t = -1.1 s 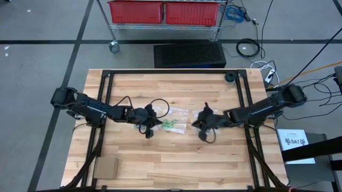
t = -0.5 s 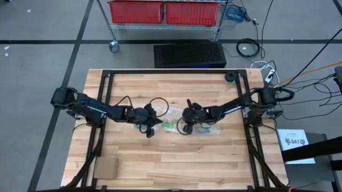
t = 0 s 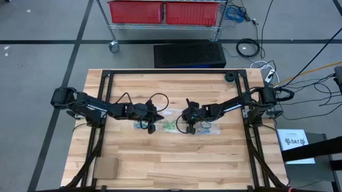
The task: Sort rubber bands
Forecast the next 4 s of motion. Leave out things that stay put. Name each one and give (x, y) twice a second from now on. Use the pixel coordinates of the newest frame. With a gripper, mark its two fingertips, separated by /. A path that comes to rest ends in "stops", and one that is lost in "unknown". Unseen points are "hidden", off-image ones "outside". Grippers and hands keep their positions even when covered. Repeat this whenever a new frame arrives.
robot's left gripper: (163, 119)/(163, 119) (164, 117)/(164, 117) (163, 113)/(163, 113) (144, 103)/(144, 103) (131, 99)/(131, 99) stops
robot's right gripper: (185, 120)/(185, 120) (185, 119)/(185, 119) (182, 118)/(182, 118) (207, 111)/(207, 111) (213, 107)/(213, 107) (213, 101)/(213, 101) stops

